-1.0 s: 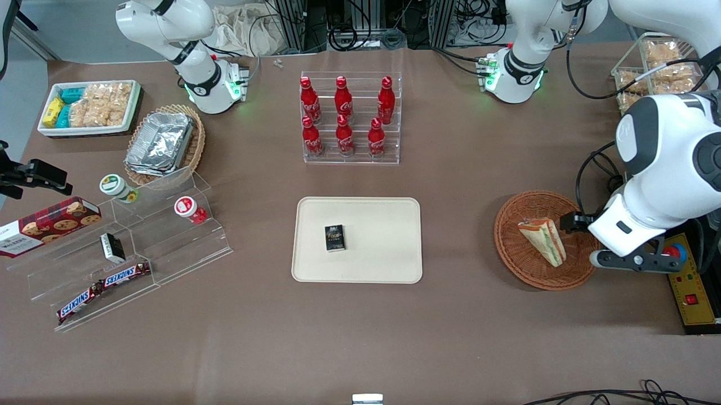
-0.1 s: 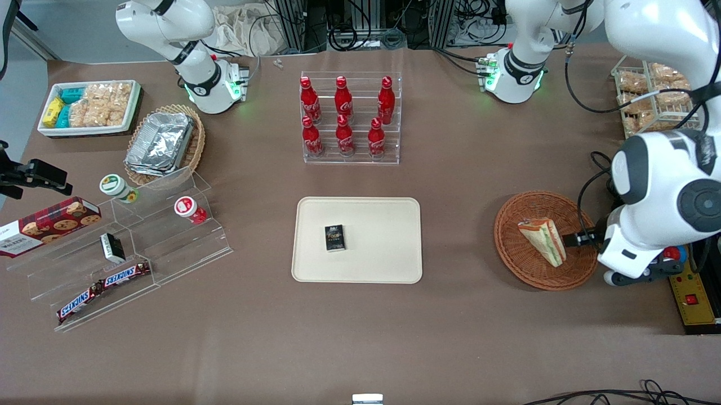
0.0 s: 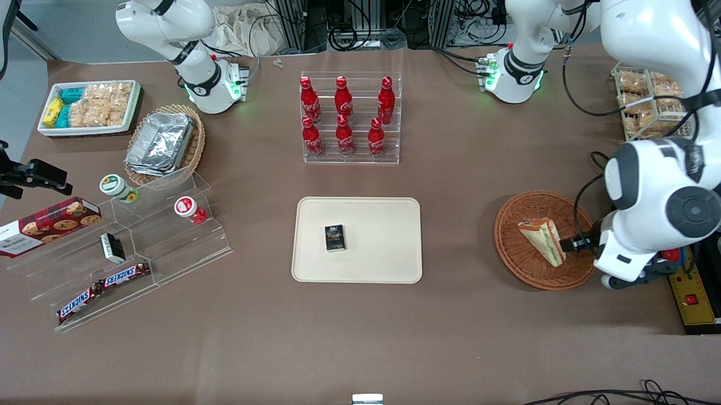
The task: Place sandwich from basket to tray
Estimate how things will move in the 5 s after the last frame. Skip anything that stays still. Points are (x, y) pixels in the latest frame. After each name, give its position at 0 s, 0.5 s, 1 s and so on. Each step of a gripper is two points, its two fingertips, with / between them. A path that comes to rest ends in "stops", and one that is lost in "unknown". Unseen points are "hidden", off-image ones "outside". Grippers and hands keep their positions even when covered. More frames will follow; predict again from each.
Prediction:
wrapped triangular sandwich: (544, 240) (544, 240) (544, 240) (544, 240) (548, 245) (556, 254) hidden hidden hidden hidden (392, 236)
gripper: (571, 250)/(607, 238) (550, 252)/(580, 237) (545, 248)/(573, 232) (539, 245)/(566, 229) (542, 241)/(557, 232) (553, 250)/(561, 246) (480, 244)/(486, 243) (410, 222)/(415, 223) (392, 221)/(397, 221) (387, 228)/(406, 230) (414, 235)/(449, 235)

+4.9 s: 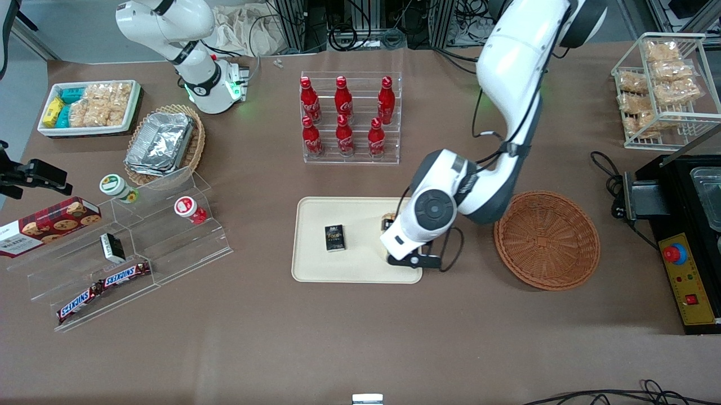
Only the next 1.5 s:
gripper: (395, 234)/(427, 235) (472, 217)/(512, 217) (548, 198)/(592, 199) (598, 192)/(645, 196)

